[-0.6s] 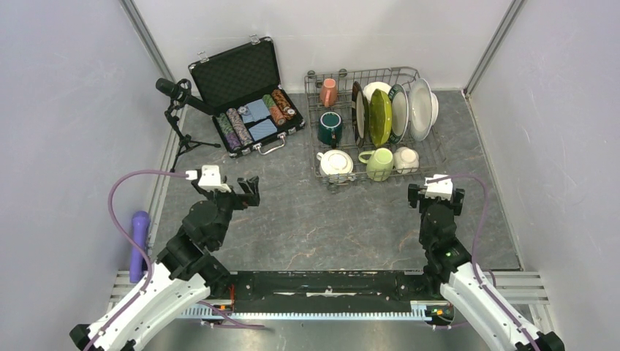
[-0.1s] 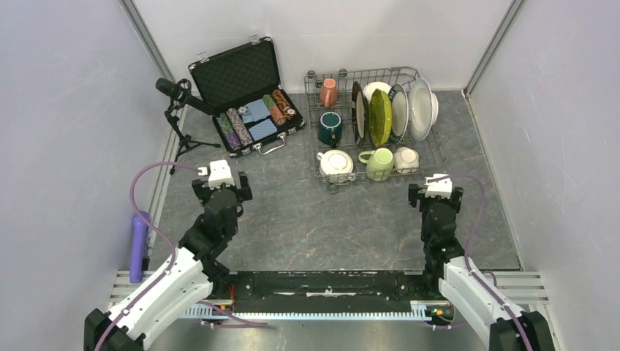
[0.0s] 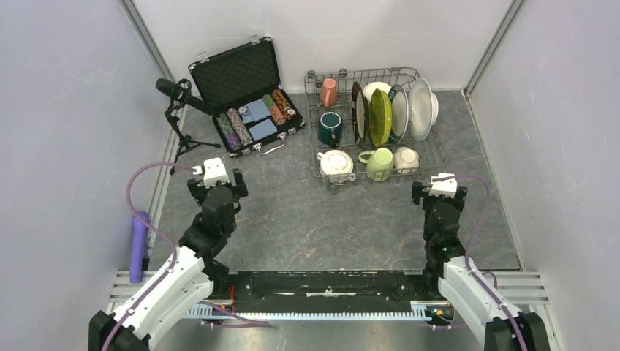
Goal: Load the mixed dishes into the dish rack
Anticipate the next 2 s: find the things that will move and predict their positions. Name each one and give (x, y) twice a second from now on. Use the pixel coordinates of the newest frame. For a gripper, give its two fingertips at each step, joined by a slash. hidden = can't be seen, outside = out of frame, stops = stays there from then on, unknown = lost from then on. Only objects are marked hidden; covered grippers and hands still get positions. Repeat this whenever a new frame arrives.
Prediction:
robot's left gripper: (205, 182)/(233, 174) (208, 181)/(234, 175) (218, 171)/(243, 168) stops
robot's right gripper: (421, 183)/(451, 186) (423, 171)/(453, 174) (422, 171)/(451, 173) stops

